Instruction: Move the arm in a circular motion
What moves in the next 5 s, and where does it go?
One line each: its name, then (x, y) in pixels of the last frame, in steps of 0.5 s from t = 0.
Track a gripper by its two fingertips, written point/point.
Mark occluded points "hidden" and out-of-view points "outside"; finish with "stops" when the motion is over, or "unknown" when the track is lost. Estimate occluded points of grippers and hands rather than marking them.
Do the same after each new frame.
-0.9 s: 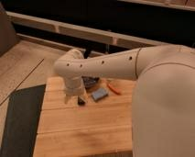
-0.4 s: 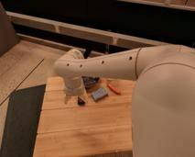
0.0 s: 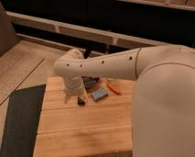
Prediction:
robot's right gripper: (68, 103)/(87, 101) (68, 103)/(87, 101) (68, 103)/(87, 101) (68, 102)/(87, 100) (70, 80)/(89, 77) (73, 78)/(91, 74) (90, 71)/(106, 69) (87, 64)/(102, 61) (67, 73)/(81, 66) (62, 83)/(78, 76) (79, 84)/(97, 81)

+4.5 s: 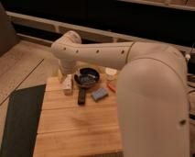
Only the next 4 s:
robot's right gripper: (62, 83)/(78, 76) (79, 84)/(97, 81) (95, 72)/(112, 71) (94, 65)/(110, 64) (74, 64)/(89, 60) (55, 74)/(70, 68) (55, 87)/(72, 79) (77, 86)/(95, 82) (97, 70)/(115, 68)

